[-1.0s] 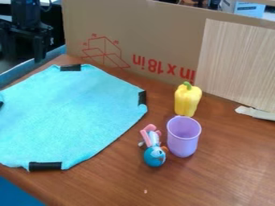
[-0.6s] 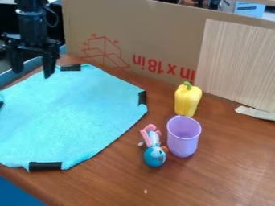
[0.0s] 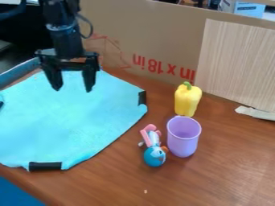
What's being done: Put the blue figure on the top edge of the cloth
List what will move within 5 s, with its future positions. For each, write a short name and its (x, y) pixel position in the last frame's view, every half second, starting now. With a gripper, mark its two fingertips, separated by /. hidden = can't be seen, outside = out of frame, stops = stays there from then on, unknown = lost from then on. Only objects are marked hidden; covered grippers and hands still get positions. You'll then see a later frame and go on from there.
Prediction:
blue and pink bird figure: (153, 147) (153, 147) (153, 147) (153, 147) (153, 147) (143, 146) (135, 128) (95, 89) (65, 66) (61, 64) (61, 65)
black robot gripper: (58, 90)/(89, 92) (87, 108)/(120, 103) (109, 131)/(144, 125) (121, 141)/(157, 134) (122, 146)/(156, 140) (129, 147)/(150, 143) (121, 130)/(142, 126) (83, 93)/(102, 88) (54, 71)/(72, 65) (50, 68)/(67, 62) (50, 68)/(66, 63)

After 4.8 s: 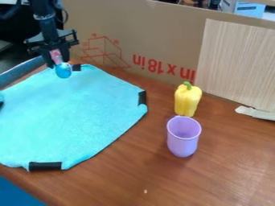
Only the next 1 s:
blue and pink bird figure: (61, 65) (60, 66) (59, 73)
black robot gripper: (51, 68)/(67, 63) (48, 67)/(65, 62) (39, 58)/(66, 55)

